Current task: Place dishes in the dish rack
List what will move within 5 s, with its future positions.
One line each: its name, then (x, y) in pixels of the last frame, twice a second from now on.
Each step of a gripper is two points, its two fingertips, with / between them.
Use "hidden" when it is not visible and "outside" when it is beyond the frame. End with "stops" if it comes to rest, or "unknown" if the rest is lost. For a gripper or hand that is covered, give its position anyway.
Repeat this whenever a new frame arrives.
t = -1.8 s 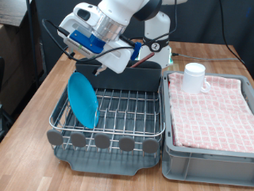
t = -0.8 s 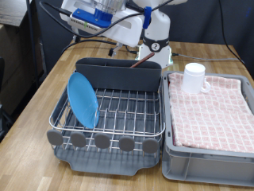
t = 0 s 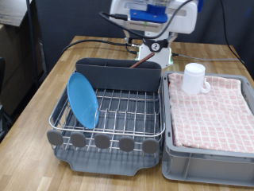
gripper: (132, 43)/(163, 47) (171, 44)/(200, 45) (200, 44)/(224, 45) (203, 41)/(226, 42) (212, 40)/(233, 38) (221, 50)/(237, 47) (220, 64)/(234, 59) (220, 63)/(233, 57) (219, 72)/(232, 65) (213, 81)/(225, 73) (206, 87)/(217, 78)

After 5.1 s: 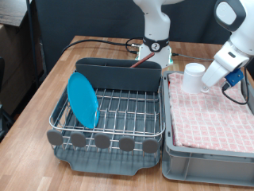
white mug: (194, 78) (194, 78) (194, 78) (196, 77) (199, 69) (202, 60) (194, 62) (180, 73) (173, 80) (167, 88) (162, 104)
gripper: (205, 88)/(216, 79) (200, 88)/(210, 81) (201, 86)/(204, 84) (204, 84)/(205, 83) (210, 77)/(211, 77) (211, 65)/(212, 65) (203, 69)/(204, 69) (188, 80)/(190, 79) (181, 87)/(183, 87) (176, 94)/(178, 94) (167, 110)/(170, 110)

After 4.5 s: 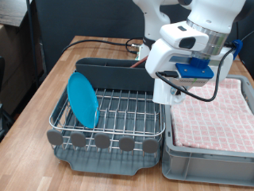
white mug: (167, 88) (162, 104) (158, 120) (154, 133) (151, 140) (149, 146) (150, 154) stops
gripper: (176, 94)/(178, 94) (167, 110)/(170, 110) (163, 128)/(166, 128) (160, 140)/(163, 140) (158, 147)/(161, 148) (152, 149)/(164, 149) (142, 144)/(169, 143) (139, 135)/(168, 131) (142, 123)/(172, 118) (151, 96)/(183, 93) (161, 82)/(194, 80)

